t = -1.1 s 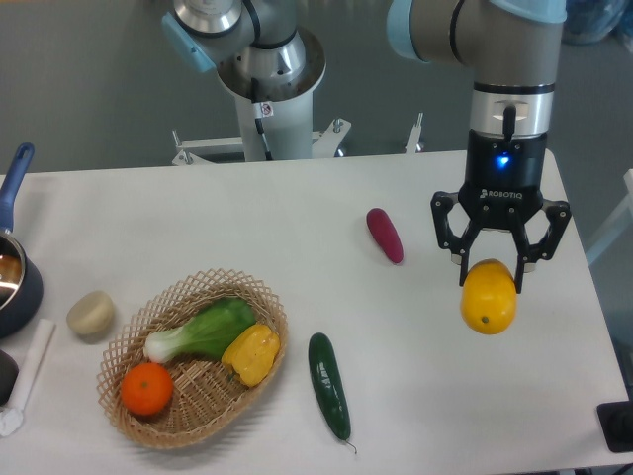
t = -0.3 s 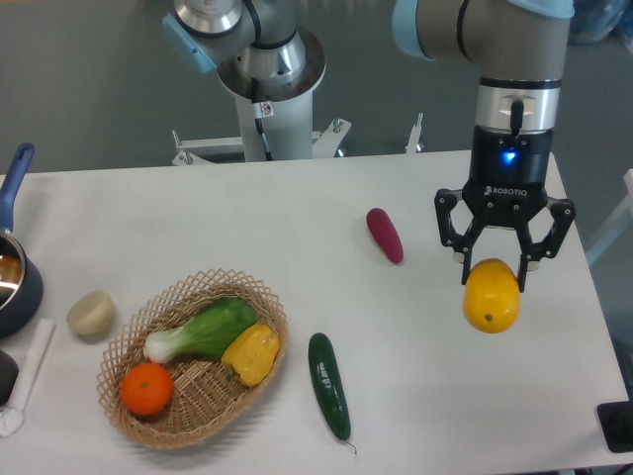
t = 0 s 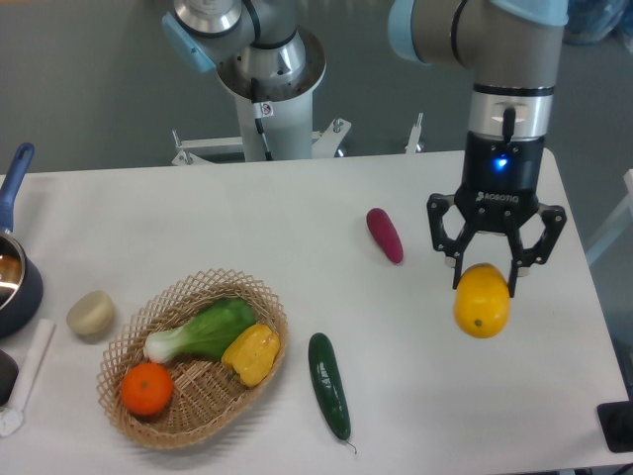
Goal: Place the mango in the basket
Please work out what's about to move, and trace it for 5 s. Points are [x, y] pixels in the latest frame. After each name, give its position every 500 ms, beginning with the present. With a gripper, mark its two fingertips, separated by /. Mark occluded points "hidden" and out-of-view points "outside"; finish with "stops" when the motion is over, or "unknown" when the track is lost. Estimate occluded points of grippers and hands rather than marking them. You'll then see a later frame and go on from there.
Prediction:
yellow mango: [482, 301] [398, 326] [309, 334] [245, 334] [206, 348] [191, 390] [190, 397] stops
gripper: [506, 288]/[483, 286] [422, 321]/[400, 317] [324, 332]/[304, 328] [271, 324]/[254, 320] [229, 341]/[212, 338] [219, 387]/[197, 382] [224, 397]/[194, 391] [238, 401]/[182, 390] [239, 398]/[176, 385] [411, 360]/[341, 365] [514, 274]/[442, 261]

